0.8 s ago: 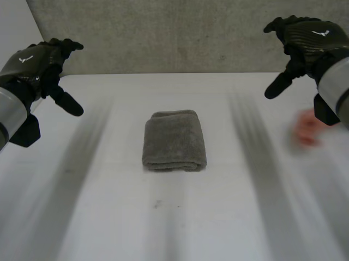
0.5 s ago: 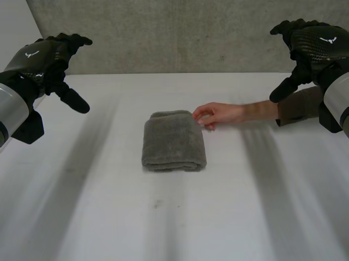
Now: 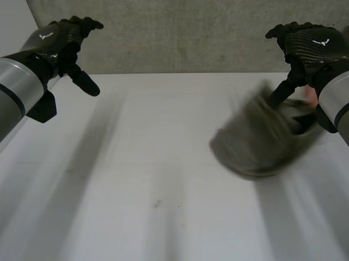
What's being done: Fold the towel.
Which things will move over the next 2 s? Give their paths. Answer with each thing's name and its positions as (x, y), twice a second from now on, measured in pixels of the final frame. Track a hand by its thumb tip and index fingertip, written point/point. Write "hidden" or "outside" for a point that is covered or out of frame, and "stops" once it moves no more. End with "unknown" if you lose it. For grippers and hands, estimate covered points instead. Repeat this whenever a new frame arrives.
gray towel: (267, 136) (342, 177) (291, 150) (269, 151) (267, 172)
left robot hand: (97, 94)/(103, 27) (99, 102)/(105, 38) stops
right robot hand: (271, 103)/(266, 36) (268, 104)/(261, 40) (268, 105)/(259, 42) (266, 108)/(256, 46) (262, 113)/(252, 52)
human hand on the left: (303, 105)/(299, 99) (322, 39)/(315, 32) (247, 51)/(238, 47) (225, 76)/(218, 72) (239, 110)/(236, 105)
human hand on the right: outside outside (336, 148)/(337, 158) (321, 174)/(320, 187) (295, 216)/(291, 234)

